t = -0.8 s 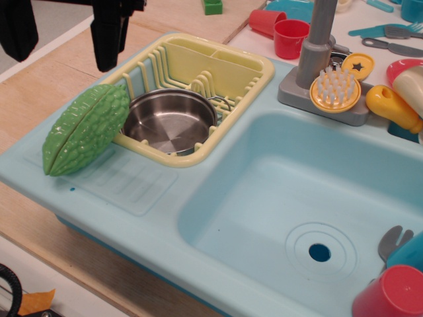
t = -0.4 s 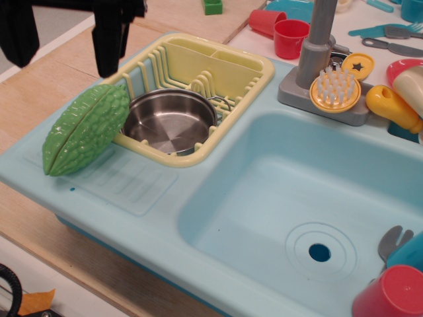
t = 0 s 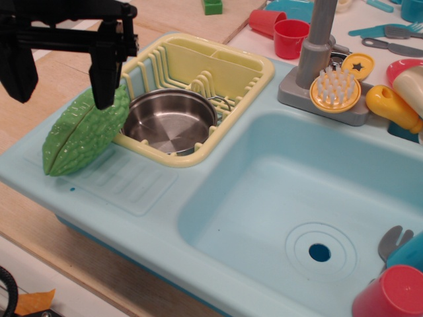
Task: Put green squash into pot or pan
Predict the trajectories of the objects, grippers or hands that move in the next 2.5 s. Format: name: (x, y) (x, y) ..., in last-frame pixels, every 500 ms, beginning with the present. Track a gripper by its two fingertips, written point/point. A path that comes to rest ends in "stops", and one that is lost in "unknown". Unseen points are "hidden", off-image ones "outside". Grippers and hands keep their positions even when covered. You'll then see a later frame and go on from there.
green squash: (85, 129) (84, 130) (79, 131) (82, 130) (119, 94) (157, 108)
black robot gripper: (23, 102)/(101, 109) (30, 109)/(100, 113) (47, 135)/(106, 136) (52, 137)/(106, 137) (93, 99)/(141, 104) (119, 78)/(167, 85)

